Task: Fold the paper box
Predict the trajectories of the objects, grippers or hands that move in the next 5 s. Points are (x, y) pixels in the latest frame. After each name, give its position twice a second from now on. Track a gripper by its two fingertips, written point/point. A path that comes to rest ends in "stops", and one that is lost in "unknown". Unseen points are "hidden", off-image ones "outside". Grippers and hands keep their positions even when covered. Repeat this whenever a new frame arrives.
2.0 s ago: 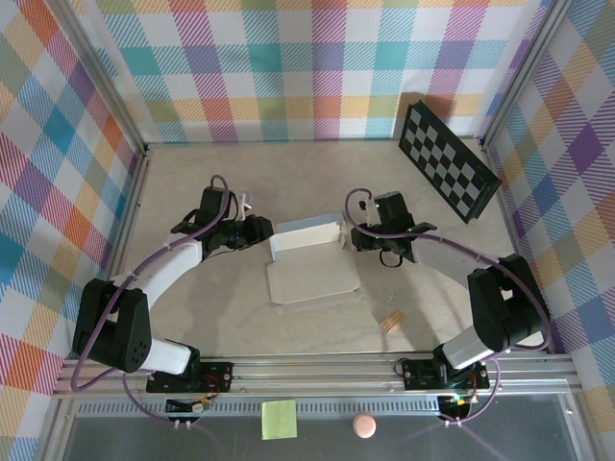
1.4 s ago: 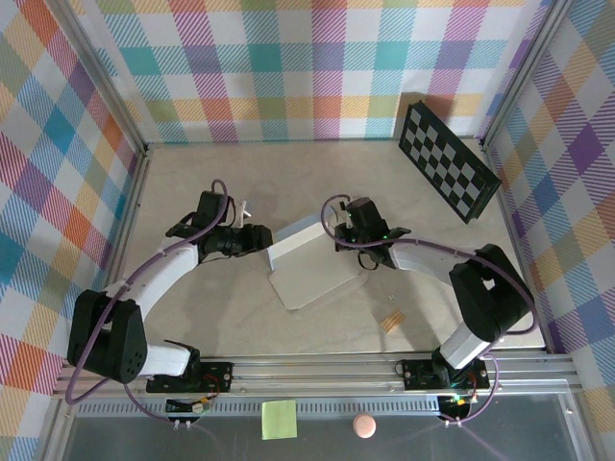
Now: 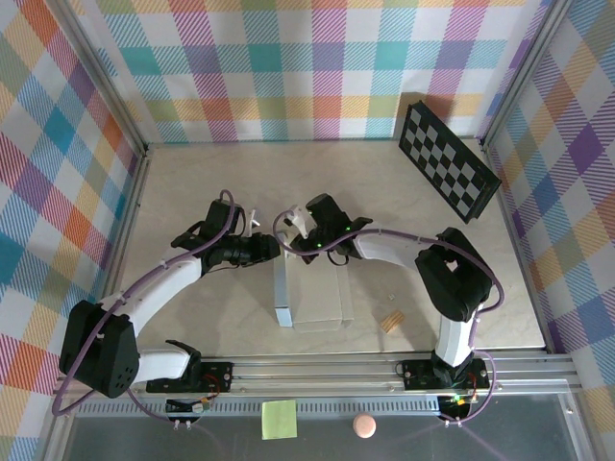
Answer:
light blue paper box: (310, 284) (311, 284) (312, 284) (302, 293) stops
robot's right gripper: (294, 246)/(294, 246) (293, 250)/(294, 250) (292, 250)/(293, 250) (302, 256)/(303, 256) (303, 256)/(304, 256) (297, 257)/(313, 246) (324, 248)/(331, 233) (314, 244)/(314, 232) (301, 252)/(300, 242) (296, 251)/(295, 245) (293, 246)/(294, 244)

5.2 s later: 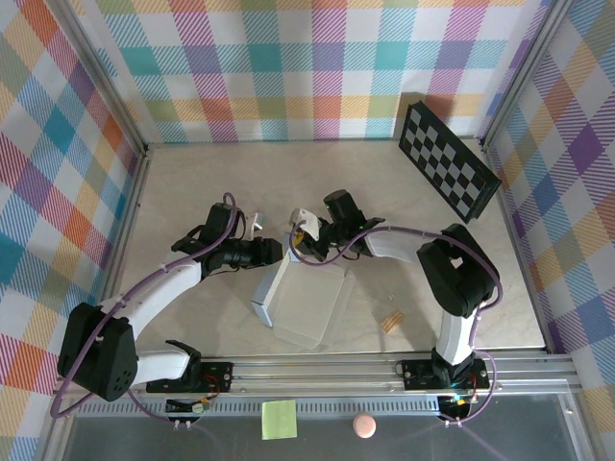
light blue paper box: (300, 295) (296, 294) (292, 293) (291, 294) (290, 295) (290, 295) (292, 295) (295, 294) (298, 285) (306, 253) (316, 228)
robot's left gripper: (274, 256)/(284, 255) (273, 256)/(283, 254) (272, 257)/(283, 255) (267, 249)/(283, 247) (274, 235)/(296, 236) (283, 239)/(301, 244) (286, 243)/(299, 247) (286, 243)/(296, 246) (280, 230)/(290, 233) (261, 218)/(270, 216) (265, 202)/(272, 197)
robot's right gripper: (295, 246)/(295, 244) (291, 244)/(292, 243) (295, 255)/(300, 250) (302, 263)/(308, 256) (314, 255)/(321, 248) (324, 259)/(331, 252) (327, 261)/(334, 254) (329, 259)/(337, 252) (339, 256)/(354, 248) (353, 262)/(371, 252) (344, 266)/(357, 254)

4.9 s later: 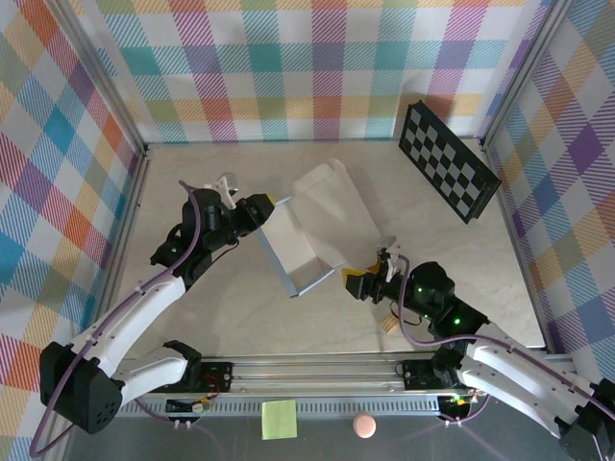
light blue paper box: (316, 229) (314, 226) (312, 224) (304, 233) (296, 245) (293, 241) (298, 233) stops
robot's left gripper: (265, 205)/(272, 200) (269, 200)/(275, 196) (266, 202)/(273, 195) (236, 232)/(257, 225) (224, 242)/(248, 238) (217, 249)/(243, 247) (216, 242)/(242, 241) (220, 234)/(246, 237) (225, 232)/(251, 236) (232, 224)/(255, 227) (234, 218)/(256, 226)
robot's right gripper: (343, 271)/(358, 258) (352, 247)/(360, 242) (354, 239)/(355, 239) (349, 237)/(350, 237) (333, 236)/(333, 235) (325, 221)/(325, 220) (327, 217)/(327, 214) (334, 213)/(336, 198) (347, 218)/(357, 206) (347, 215)/(359, 204) (344, 218)/(352, 206)

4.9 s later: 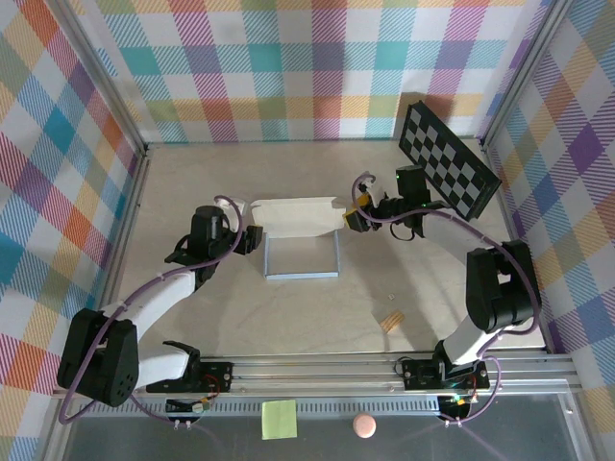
light blue paper box: (300, 237) (300, 237) (300, 237) (300, 236) (301, 235) (302, 234) (303, 235) (302, 232) (301, 227) (302, 221) (302, 214)
robot's left gripper: (234, 220)/(256, 227) (239, 214)/(259, 222) (244, 209)/(260, 216) (251, 209)/(261, 214) (254, 207)/(260, 210) (257, 209)/(259, 210) (258, 209)/(261, 211) (261, 210)/(261, 210) (264, 203)/(264, 203) (265, 195)/(265, 195) (269, 185)/(272, 185)
robot's right gripper: (345, 218)/(354, 206) (342, 216)/(346, 206) (340, 214)/(343, 206) (340, 212)/(341, 207) (340, 211)/(341, 209) (342, 209)/(342, 209) (340, 209)/(340, 209) (340, 206)/(340, 205) (339, 199)/(340, 199) (339, 196)/(340, 196) (340, 191)/(341, 191)

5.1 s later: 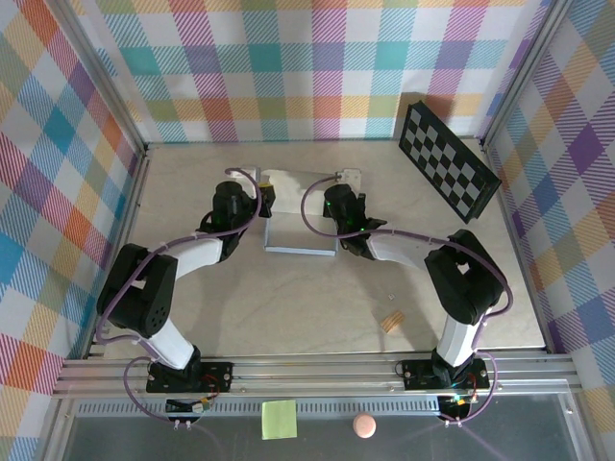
light blue paper box: (302, 212) (306, 220) (307, 228) (308, 239) stops
robot's left gripper: (270, 186)/(273, 187) (272, 197)/(272, 197) (273, 207)/(273, 207) (277, 223)/(277, 223) (273, 242)/(277, 244) (260, 258)/(277, 264) (250, 248)/(268, 251) (274, 223)/(289, 223) (288, 235)/(300, 234) (290, 245)/(301, 244) (292, 246)/(301, 245)
robot's right gripper: (341, 191)/(341, 191) (341, 197)/(342, 197) (343, 206)/(344, 206) (347, 218)/(347, 218) (345, 231)/(346, 231) (343, 237)/(344, 237) (344, 238)/(344, 238) (343, 240)/(344, 240) (342, 248)/(347, 248) (350, 268)/(362, 266) (352, 260)/(367, 258)

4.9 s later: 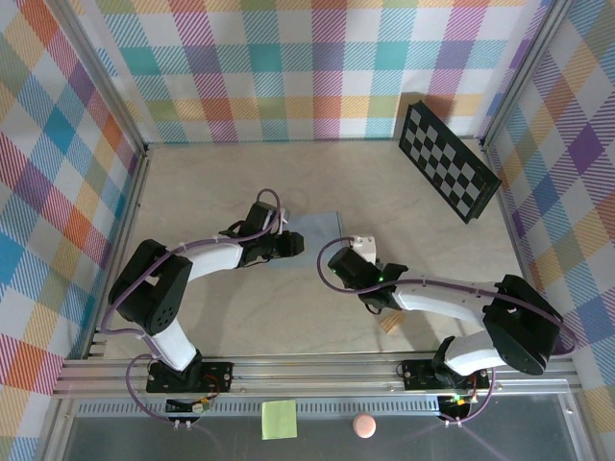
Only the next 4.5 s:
light blue paper box: (305, 240) (307, 242) (307, 242) (307, 242) (306, 244) (306, 263) (305, 282) stops
robot's left gripper: (292, 246)/(301, 245) (284, 236)/(297, 235) (261, 242)/(277, 240) (271, 250)/(281, 248) (274, 250)/(279, 249) (270, 271)/(275, 271) (266, 295)/(276, 294) (263, 268)/(277, 270) (283, 251)/(295, 257) (287, 250)/(296, 255)
robot's right gripper: (353, 265)/(368, 263) (344, 242)/(359, 240) (338, 240)/(352, 239) (337, 245)/(344, 244) (339, 248)/(343, 248) (340, 275)/(344, 274) (336, 287)/(345, 286) (337, 279)/(351, 275) (339, 276)/(354, 271) (339, 272)/(355, 267)

